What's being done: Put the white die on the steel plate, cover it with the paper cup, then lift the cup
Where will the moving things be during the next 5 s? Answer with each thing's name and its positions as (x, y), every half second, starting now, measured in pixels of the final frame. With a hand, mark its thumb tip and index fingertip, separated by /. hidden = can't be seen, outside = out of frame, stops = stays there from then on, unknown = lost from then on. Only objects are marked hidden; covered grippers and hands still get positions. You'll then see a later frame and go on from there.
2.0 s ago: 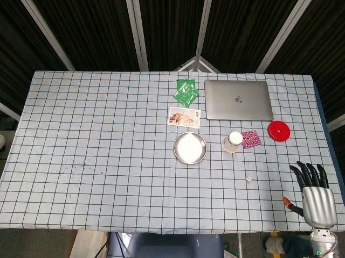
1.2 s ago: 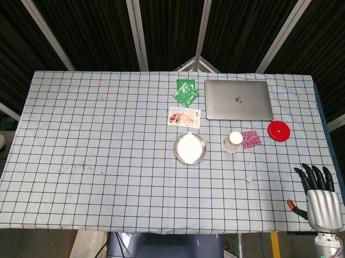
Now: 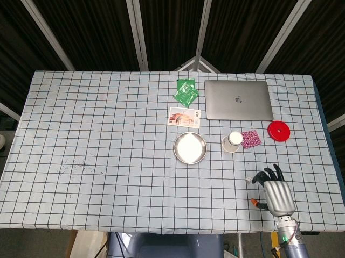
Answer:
white die: (249, 180) (249, 180) (249, 180) (249, 180) (249, 180) (249, 180) (248, 176) (246, 176) (246, 175) (240, 166) (214, 157)
five-fingered robot hand: (252, 199)/(253, 182) (248, 192)/(250, 178) (248, 187)/(249, 173) (250, 185)/(251, 171) (249, 186)/(250, 173) (249, 183)/(250, 172) (249, 179)/(249, 173) (247, 179)/(248, 174) (247, 177)/(247, 172) (241, 169)/(241, 163) (216, 160)/(215, 154)

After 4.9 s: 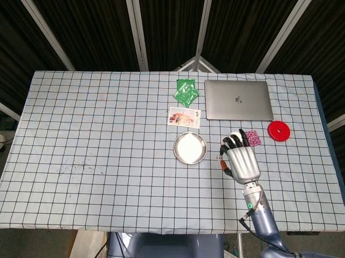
white die: (219, 157) (191, 154) (183, 148) (188, 142) (189, 147) stops
five-fingered robot hand: (222, 161)/(221, 154) (193, 157)/(192, 151) (185, 151)/(185, 146) (190, 145)/(190, 140) (191, 150)/(190, 144) (192, 157)/(187, 129) (198, 154)/(193, 121) (227, 149)/(223, 113) (233, 153)/(230, 118) (236, 152)/(234, 121) (232, 151)/(230, 125)

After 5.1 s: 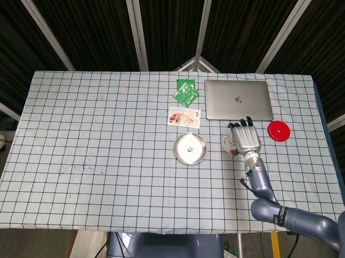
white paper cup: (232, 142) (232, 142) (232, 142) (232, 144) (232, 144) (222, 145) (200, 150) (190, 146) (187, 139) (193, 138) (188, 150)
five-fingered robot hand: (231, 151)/(229, 126) (234, 149)/(232, 127) (234, 149)/(232, 130) (233, 148)/(232, 130) (233, 149)/(232, 134) (223, 151)/(222, 136) (201, 155)/(199, 140) (188, 152)/(186, 137) (187, 145)/(184, 131) (193, 145)/(189, 130) (187, 158)/(183, 143)

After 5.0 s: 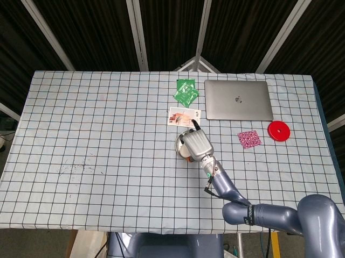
white paper cup: (188, 150) (181, 146) (185, 141) (194, 140) (200, 143) (193, 146) (190, 145) (196, 148) (194, 152) (193, 143) (212, 128)
five-fingered robot hand: (187, 158)/(183, 143) (179, 155)/(175, 140) (183, 149)/(181, 133) (193, 147)/(193, 132) (198, 150)/(198, 135) (191, 153)/(190, 138) (187, 153)/(187, 137) (194, 155)/(194, 139) (192, 159)/(192, 144) (191, 150)/(191, 135) (209, 135)/(210, 121)

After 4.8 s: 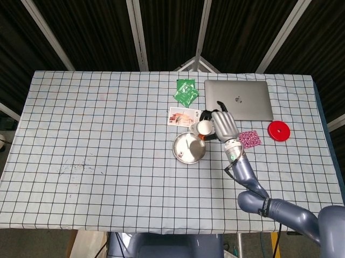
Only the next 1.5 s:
white paper cup: (202, 128) (227, 128) (234, 133) (236, 133)
five-fingered robot hand: (199, 135)/(200, 120) (224, 135)/(226, 121) (231, 138)/(233, 124) (233, 140)/(235, 110)

